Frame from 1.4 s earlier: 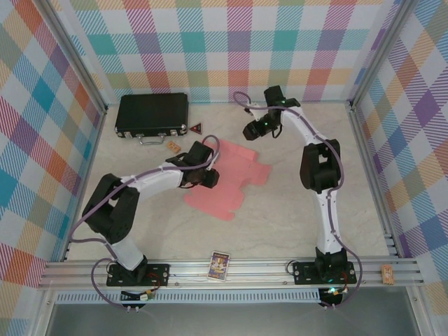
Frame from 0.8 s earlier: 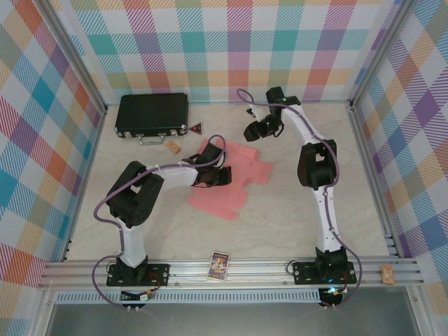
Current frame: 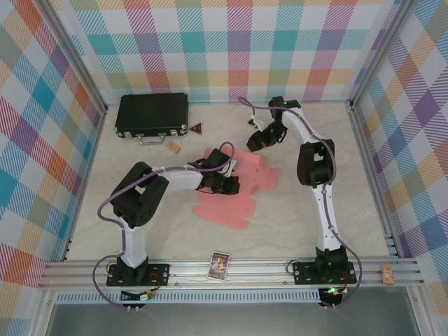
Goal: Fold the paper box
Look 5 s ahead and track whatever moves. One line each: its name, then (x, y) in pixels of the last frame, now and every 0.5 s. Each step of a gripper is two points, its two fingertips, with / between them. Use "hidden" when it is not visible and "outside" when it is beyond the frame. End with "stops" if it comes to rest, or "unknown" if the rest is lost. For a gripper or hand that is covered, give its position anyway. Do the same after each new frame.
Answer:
pink paper box: (234, 184) (234, 185) (234, 185) (235, 184) (239, 178) (237, 166) (234, 160) (231, 160) (230, 163) (229, 166) (229, 167)
robot's left gripper: (238, 191)/(238, 191) (239, 192)/(239, 192) (239, 192)/(239, 192) (238, 192)/(240, 192) (214, 169)/(222, 169) (170, 161)/(181, 158) (173, 156)/(183, 153) (175, 147)/(184, 143) (186, 148)/(194, 146) (193, 153)/(199, 153) (199, 158)/(205, 159)
robot's right gripper: (249, 152)/(256, 149) (247, 156)/(252, 154) (248, 157)/(251, 156) (251, 157)/(251, 157) (252, 149)/(252, 149) (247, 138)/(247, 138) (239, 137)/(239, 137) (236, 139)/(236, 139) (233, 144)/(233, 144) stops

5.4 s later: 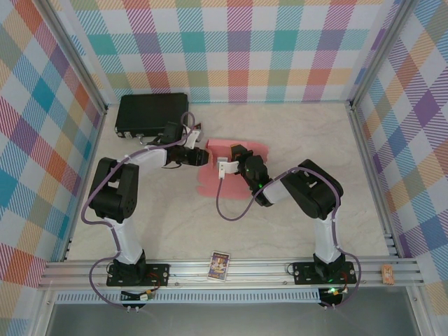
pink paper box: (229, 167) (229, 167) (229, 166) (229, 165) (227, 168) (225, 170) (225, 171) (224, 172) (221, 172) (219, 173) (218, 173)
robot's right gripper: (233, 146)/(233, 146) (232, 147)/(232, 146) (232, 146)/(232, 146) (231, 145)/(231, 145) (230, 149)/(232, 141) (238, 149)/(248, 134) (274, 143)/(291, 135) (266, 151)/(278, 147) (254, 162)/(265, 158) (246, 167)/(255, 164) (246, 169)/(253, 167)

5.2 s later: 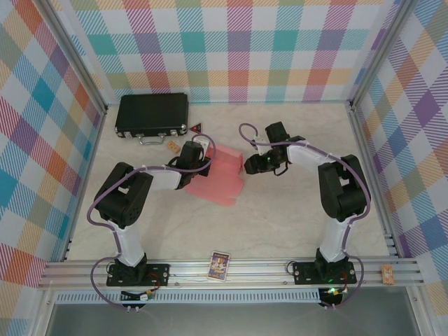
robot's left gripper: (205, 160)/(205, 160) (204, 160)/(205, 160) (202, 163)/(202, 164) (202, 164)/(202, 164) (203, 164)/(203, 165) (202, 166)/(202, 166) stops
robot's right gripper: (246, 171)/(254, 169) (252, 173)/(262, 172) (249, 173)/(257, 174) (244, 171)/(251, 171) (237, 174)/(245, 173) (232, 178)/(242, 173) (235, 169)/(244, 166) (236, 168)/(243, 165) (230, 168)/(239, 164) (232, 164)/(239, 161) (233, 159)/(237, 158)

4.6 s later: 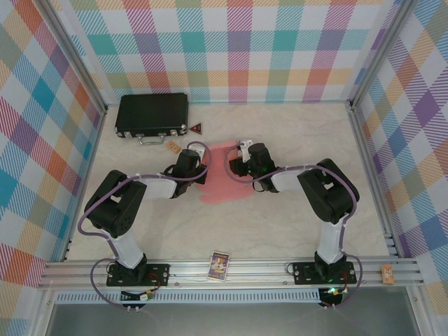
robot's right gripper: (231, 162)/(238, 159) (233, 159)/(237, 158) (233, 156)/(237, 155) (233, 154)/(236, 153) (233, 153)/(236, 153) (233, 153)/(235, 152) (234, 154)/(236, 153) (234, 154)/(235, 153) (234, 158)/(238, 158) (231, 161)/(240, 160) (231, 170)/(244, 166)

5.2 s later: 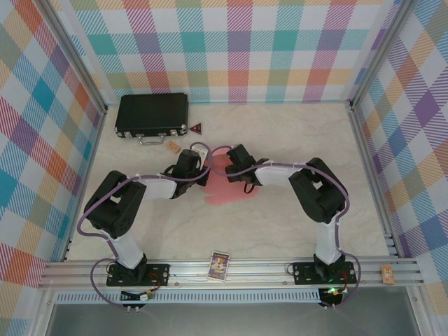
robot's left gripper: (205, 169)/(205, 169) (206, 170)/(207, 170) (206, 172)/(210, 174) (204, 174)/(209, 176) (199, 177)/(205, 180) (197, 185)/(203, 186) (201, 191)/(205, 192) (202, 194)/(206, 195) (199, 187)/(206, 188) (193, 190)/(203, 189) (196, 199)/(205, 197)
robot's right gripper: (232, 173)/(245, 168) (239, 175)/(254, 171) (247, 176)/(262, 173) (251, 189)/(266, 186) (252, 204)/(264, 206) (249, 209)/(257, 211) (246, 207)/(251, 209) (248, 208)/(248, 208) stops

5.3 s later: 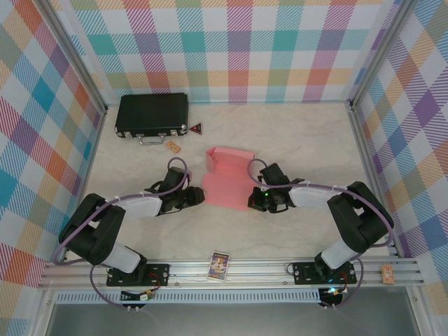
pink paper box: (229, 178) (229, 177) (231, 177) (234, 177) (232, 178) (233, 181) (237, 179) (239, 177) (241, 178) stops
robot's left gripper: (196, 200)/(203, 198) (198, 199)/(203, 197) (208, 190)/(209, 190) (205, 186)/(206, 186) (200, 185)/(200, 185) (199, 187)/(199, 187) (201, 182)/(202, 182) (211, 168)/(220, 168) (197, 148)/(216, 149) (191, 190)/(195, 189) (220, 179)/(222, 179)
robot's right gripper: (249, 206)/(249, 206) (247, 205)/(248, 205) (248, 205)/(249, 206) (260, 195)/(269, 198) (269, 155)/(281, 157) (248, 154)/(260, 153) (245, 165)/(251, 164) (249, 169)/(254, 169) (252, 172)/(257, 172) (255, 175)/(260, 176) (258, 186)/(264, 187)

